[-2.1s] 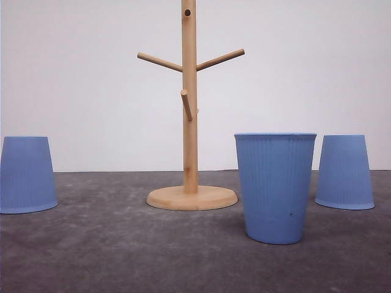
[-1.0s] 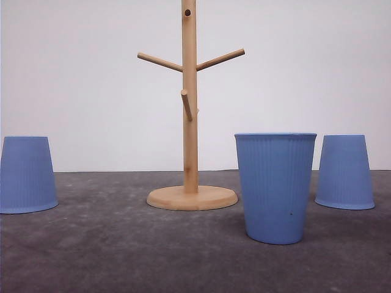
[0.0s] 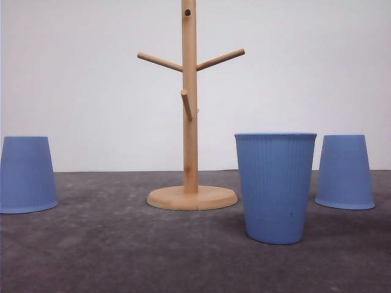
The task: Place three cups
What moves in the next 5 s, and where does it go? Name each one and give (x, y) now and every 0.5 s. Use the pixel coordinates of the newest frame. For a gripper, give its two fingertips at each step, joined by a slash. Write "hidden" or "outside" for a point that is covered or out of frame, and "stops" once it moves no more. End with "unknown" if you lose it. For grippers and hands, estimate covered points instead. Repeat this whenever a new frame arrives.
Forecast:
blue ribbed cup: (27, 176) (27, 176) (27, 176) (27, 176) (27, 176) (28, 168) (29, 128) (46, 50) (92, 40) (124, 67) (134, 70)
robot's left gripper: outside outside outside/(30, 126) (9, 157)/(49, 151) (22, 158)/(49, 154) (24, 156)/(45, 153) (14, 119)/(35, 114) (30, 39)/(45, 27) (73, 34)/(79, 17) (108, 69)/(113, 52) (128, 70)/(133, 53)

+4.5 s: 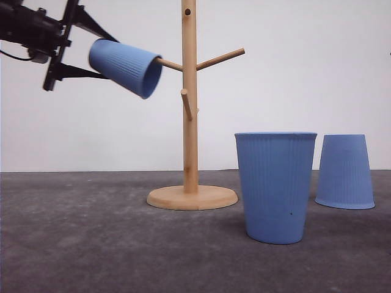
blue ribbed cup: (126, 68) (134, 70) (142, 72) (146, 73) stops
robot's left gripper: (108, 69)/(113, 52) (128, 70)/(133, 53) (134, 73)/(140, 54) (133, 76)/(142, 50) (132, 77)/(142, 48) (111, 82)/(121, 55) (49, 62)/(71, 44) outside/(23, 71) outside/(9, 73) stops
robot's right gripper: outside outside outside outside outside outside outside outside (380, 94)/outside (330, 116)/(369, 124) (321, 161)/(355, 167)

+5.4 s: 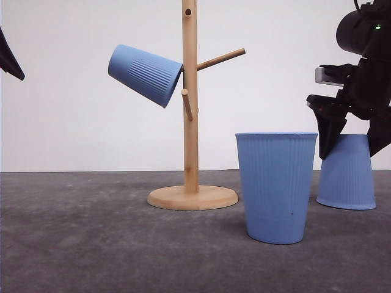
blue ribbed cup: (346, 173) (325, 103) (288, 39) (263, 42) (244, 63) (237, 69) (235, 71) stops
robot's right gripper: (327, 167)/(349, 170) (321, 83)/(340, 94) outside/(294, 20) (267, 27)/(273, 47) (239, 50)/(246, 70) (234, 48)/(244, 75) (235, 48)/(246, 78) (270, 44)/(281, 74) (290, 46)/(313, 77) (283, 112)/(315, 130) (286, 178)/(305, 187)

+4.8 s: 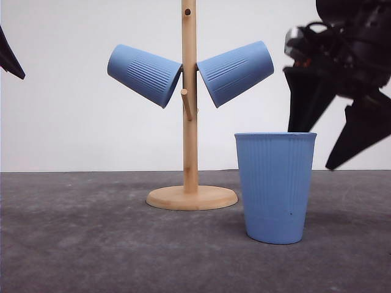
blue ribbed cup: (276, 186) (283, 176) (243, 63) (190, 4) (183, 0) (185, 0) (188, 4) (182, 30) (162, 66) (167, 91) (180, 109)
robot's left gripper: outside/(10, 72) outside/(14, 71) (58, 55)/outside (149, 20)/outside outside outside outside (188, 35)/outside (170, 71)/(184, 37) (181, 93)/(189, 66) (197, 115)/(202, 90)
robot's right gripper: (286, 158)/(315, 172) (294, 194)/(294, 194) (243, 94)/(243, 94) (196, 26)/(196, 26) (189, 17)/(189, 17) (188, 3)/(189, 7) (216, 10)/(224, 40) (291, 47)/(301, 66) (316, 84)/(328, 97) stops

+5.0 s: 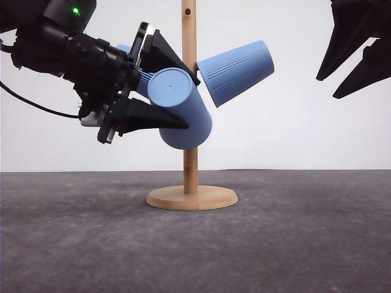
blue ribbed cup: (180, 109) (180, 115) (191, 117) (187, 117) stops
robot's left gripper: (197, 115)/(202, 90) (194, 121)/(202, 87) (195, 123)/(205, 78) (195, 120)/(207, 71) (126, 85)/(147, 53) (12, 68)/(38, 53) outside/(8, 57) outside (0, 67)/(0, 67) outside outside
robot's right gripper: (316, 85)/(328, 98) (316, 85)/(328, 98) (316, 85)/(329, 98) (316, 85)/(329, 98) (317, 85)/(330, 98) (347, 105)/(361, 113) (384, 79)/outside outside stops

